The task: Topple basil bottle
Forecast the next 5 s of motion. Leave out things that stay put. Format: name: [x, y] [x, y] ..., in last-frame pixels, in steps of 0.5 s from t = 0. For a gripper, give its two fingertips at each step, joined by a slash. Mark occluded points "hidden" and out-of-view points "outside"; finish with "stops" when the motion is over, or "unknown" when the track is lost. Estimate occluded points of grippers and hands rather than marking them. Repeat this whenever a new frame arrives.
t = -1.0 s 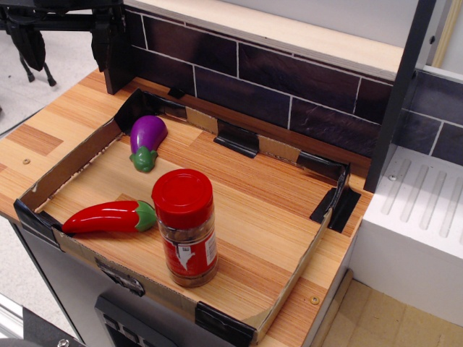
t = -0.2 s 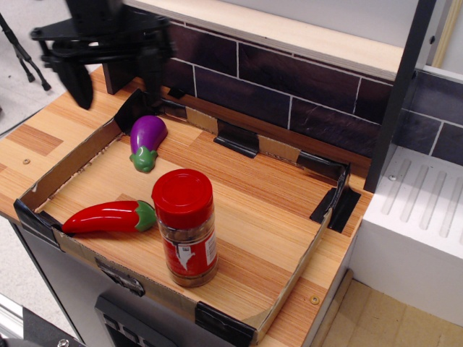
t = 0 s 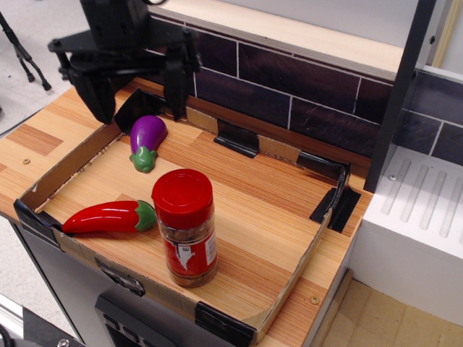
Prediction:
spice bottle with red cap: [187, 228] [187, 228] [187, 228] [179, 233] [170, 237] [167, 236] [165, 236] [201, 206] [214, 200] [216, 189] [211, 204]
black robot gripper: [106, 123]/[177, 119] [141, 144]/[214, 149] [142, 167]/[213, 173] [133, 183]/[205, 191] [124, 200]/[198, 208] [122, 209]/[195, 218] [119, 218]/[192, 228] [159, 181]/[231, 186] [178, 168]/[247, 171] [183, 157]/[248, 160] [188, 171]/[246, 177]

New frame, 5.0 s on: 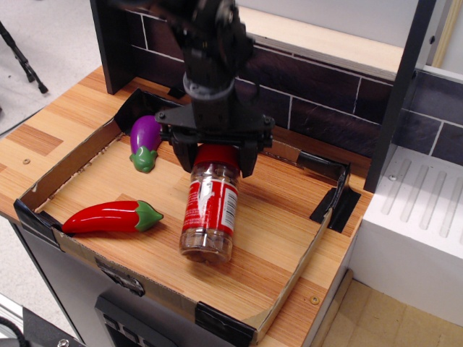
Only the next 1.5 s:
spice bottle with red cap: [211, 204] [235, 207] [254, 209] [264, 210]
black robot gripper: [188, 171]/[246, 177] [211, 179]/[269, 178] [215, 160]/[276, 155] [226, 131]/[294, 123]

